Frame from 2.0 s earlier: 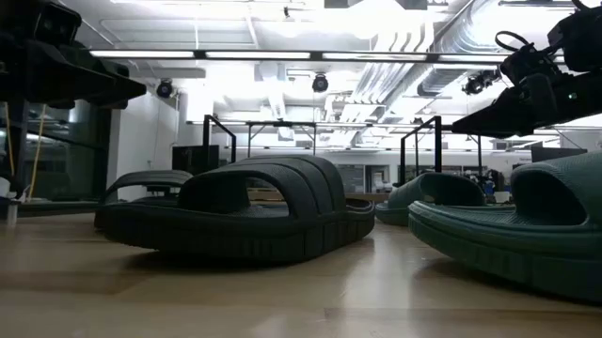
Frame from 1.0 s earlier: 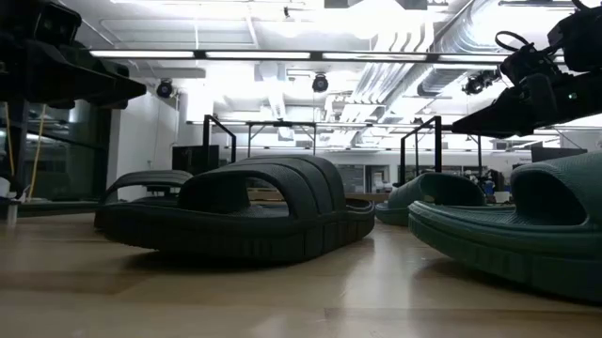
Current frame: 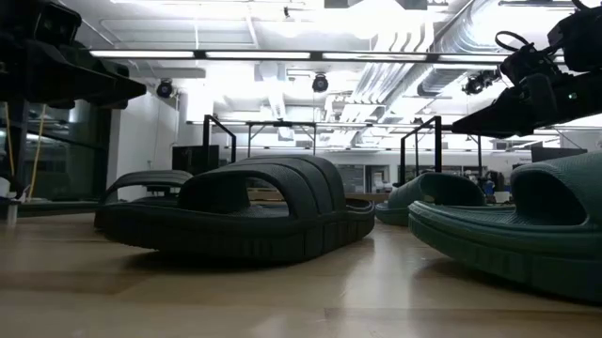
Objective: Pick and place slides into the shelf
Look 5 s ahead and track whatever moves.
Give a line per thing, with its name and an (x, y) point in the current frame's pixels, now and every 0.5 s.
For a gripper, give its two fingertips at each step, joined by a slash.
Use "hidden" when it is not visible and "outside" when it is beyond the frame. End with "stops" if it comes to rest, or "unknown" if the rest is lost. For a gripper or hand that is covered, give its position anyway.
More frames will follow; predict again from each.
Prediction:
robot's left gripper: (149, 93)/(128, 92) (149, 93)/(128, 92) (149, 93)/(128, 92) (150, 89)/(128, 88) (152, 60)/(133, 59) (154, 32)/(138, 27) (156, 30)/(143, 23) (155, 8)/outside outside outside (158, 0)/outside
robot's right gripper: (452, 129)/(451, 131) (452, 129)/(451, 131) (452, 129)/(451, 131) (452, 129)/(451, 131) (452, 129)/(451, 131) (452, 129)/(451, 131) (452, 128)/(450, 131) (451, 80)/(448, 86) (465, 21)/(459, 30) (434, 13)/(431, 17) (428, 28)/(428, 21)

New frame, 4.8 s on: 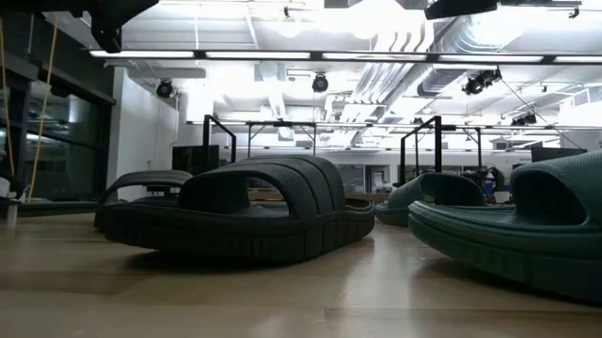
green slide sandal: (451, 202) (451, 202) (451, 202) (451, 202) (451, 202) (451, 202) (451, 201) (451, 172) (440, 142) (410, 139) (380, 135)
robot's right gripper: (425, 16)/(424, 14) (435, 53)/(433, 42) (456, 118)/(446, 95) (468, 178)/(458, 152) (439, 188)/(433, 164) (434, 190)/(432, 174) (435, 191)/(435, 189) (421, 173)/(421, 173) (402, 123)/(402, 123) (387, 121)/(387, 121) (371, 127)/(371, 127)

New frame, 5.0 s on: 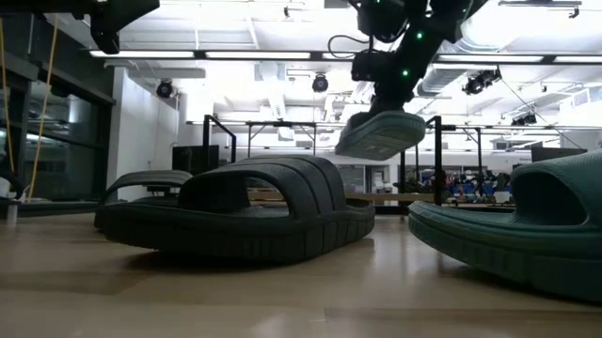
green slide sandal: (380, 135) (385, 160) (390, 168) (400, 170) (402, 171) (400, 178) stops
robot's right gripper: (371, 127)/(371, 127) (378, 153)/(378, 153) (382, 159)/(382, 159) (390, 162)/(390, 162) (393, 165)/(393, 165) (390, 170)/(391, 163) (394, 167)/(395, 157) (382, 149)/(383, 140) (369, 140)/(368, 132) (394, 124)/(386, 119) (494, 69)/(462, 74)

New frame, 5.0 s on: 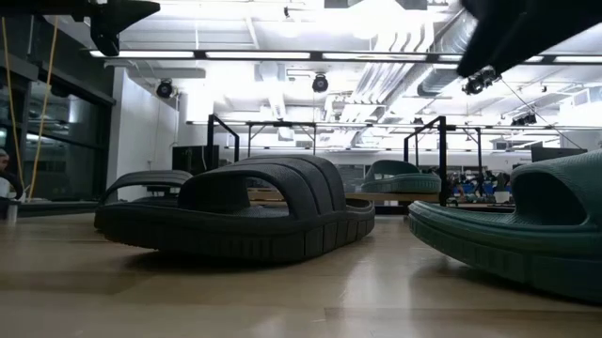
green slide sandal: (538, 231) (538, 231) (537, 231) (536, 232) (534, 230) (535, 229) (516, 189) (482, 125) (435, 109) (384, 103) (356, 123)
robot's right gripper: (494, 69)/(462, 74) outside/(597, 77) outside outside outside/(568, 180) (577, 203)/(562, 195) (526, 172)/(525, 171) (442, 110)/(442, 110) (384, 104)/(384, 104) (365, 102)/(365, 102) (352, 118)/(352, 118)

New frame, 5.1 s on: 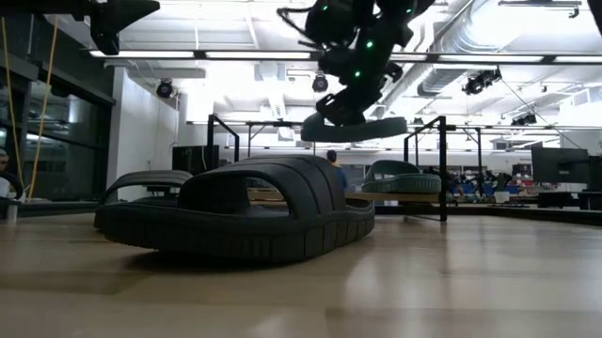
green slide sandal: (352, 128) (348, 155) (350, 165) (352, 175) (351, 175) (351, 176) (351, 177) (351, 177) (351, 177) (355, 177) (362, 177)
robot's right gripper: (350, 120)/(350, 120) (350, 143)/(350, 143) (353, 153)/(353, 153) (351, 165)/(351, 165) (351, 172)/(356, 168) (350, 169)/(360, 159) (329, 146)/(340, 136) (292, 145)/(299, 140) (297, 156)/(301, 154) (312, 179)/(316, 175) (305, 174)/(310, 170)

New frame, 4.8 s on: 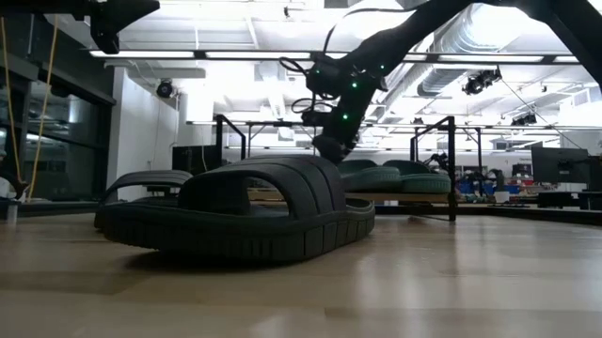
robot's left gripper: (159, 5)/outside (159, 5)/outside (159, 7)/outside (159, 11)/outside (159, 11)/outside (159, 15)/outside (159, 15)/outside (159, 15)/outside (159, 11)/outside (160, 12)/outside (171, 29)/(163, 4)
robot's right gripper: (320, 180)/(325, 176) (280, 158)/(285, 158) (274, 146)/(275, 154) (267, 130)/(265, 143) (279, 142)/(278, 149) (300, 97)/(299, 104) (363, 9)/(354, 28) (374, 29)/(368, 50) (358, 87)/(353, 113) (326, 113)/(321, 147) (348, 116)/(337, 155)

